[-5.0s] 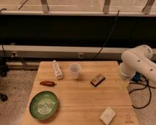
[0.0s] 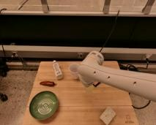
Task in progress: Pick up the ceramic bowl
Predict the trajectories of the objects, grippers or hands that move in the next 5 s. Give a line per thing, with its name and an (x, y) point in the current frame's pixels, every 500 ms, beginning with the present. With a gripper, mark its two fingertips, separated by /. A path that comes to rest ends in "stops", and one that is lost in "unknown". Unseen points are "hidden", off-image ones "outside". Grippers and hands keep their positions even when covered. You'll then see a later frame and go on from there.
robot's right gripper: (88, 94)/(79, 77) (84, 95)/(74, 78) (80, 96)/(69, 80) (76, 98)/(64, 83) (73, 99)/(60, 85) (69, 101)/(55, 87) (65, 102)/(50, 89) (62, 103)/(47, 92) (61, 104)/(46, 93) (61, 105)/(46, 94) (62, 105)/(46, 95)

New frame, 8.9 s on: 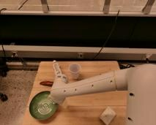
green ceramic bowl: (44, 106) (44, 106) (44, 106) (44, 106) (44, 106) (44, 106) (44, 105) (44, 104) (43, 104) (44, 101) (46, 98)
robot's right gripper: (64, 108)/(49, 99) (64, 108)/(49, 99) (64, 108)/(49, 99) (65, 108)/(50, 99) (65, 108)/(50, 99) (65, 108)/(50, 99) (64, 109)/(48, 102) (59, 108)/(51, 105) (55, 107)/(54, 107) (56, 106)/(55, 106) (57, 103)/(56, 102)

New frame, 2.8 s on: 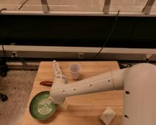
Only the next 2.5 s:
green ceramic bowl: (44, 106) (44, 105) (43, 104) (44, 102) (45, 99) (47, 97)
robot's right gripper: (64, 109)/(49, 101) (61, 109)/(49, 103) (56, 108)/(54, 107) (56, 107)/(55, 107) (56, 104)/(55, 104) (58, 101)/(57, 100)

